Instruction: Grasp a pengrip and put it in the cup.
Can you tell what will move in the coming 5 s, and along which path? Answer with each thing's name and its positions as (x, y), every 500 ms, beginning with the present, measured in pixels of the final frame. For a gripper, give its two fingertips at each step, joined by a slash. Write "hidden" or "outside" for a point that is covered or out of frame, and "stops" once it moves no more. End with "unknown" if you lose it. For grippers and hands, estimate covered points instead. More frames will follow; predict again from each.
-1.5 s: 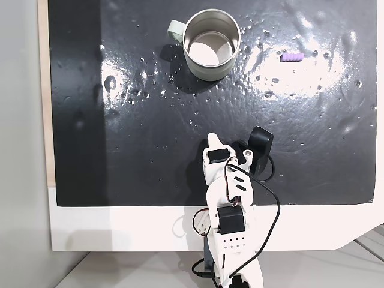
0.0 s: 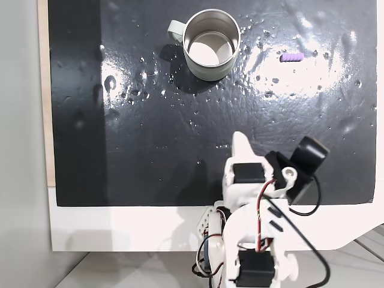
purple pen grip: (292, 58) (292, 58) (292, 58) (292, 58) (292, 58) (292, 58) (293, 71) (296, 76) hidden hidden hidden
gripper: (243, 132)/(243, 132) (276, 113)/(279, 107) (298, 91)/(309, 64) (303, 69)/(310, 45) (297, 66)/(302, 44) (291, 70)/(294, 50) (296, 69)/(296, 67) (298, 71)/(298, 70) (318, 67)/(318, 66) (313, 59)/(314, 58) (273, 40)/(274, 39)

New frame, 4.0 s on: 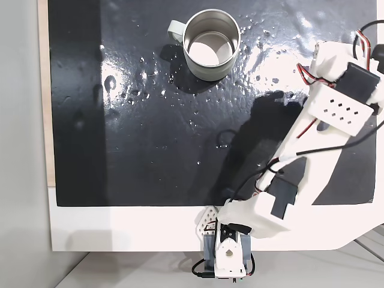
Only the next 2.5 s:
gripper: (318, 67)/(318, 66) (313, 59)/(314, 58) (273, 40)/(274, 39) (235, 29)/(235, 28) (214, 22)/(214, 21) (214, 26)/outside

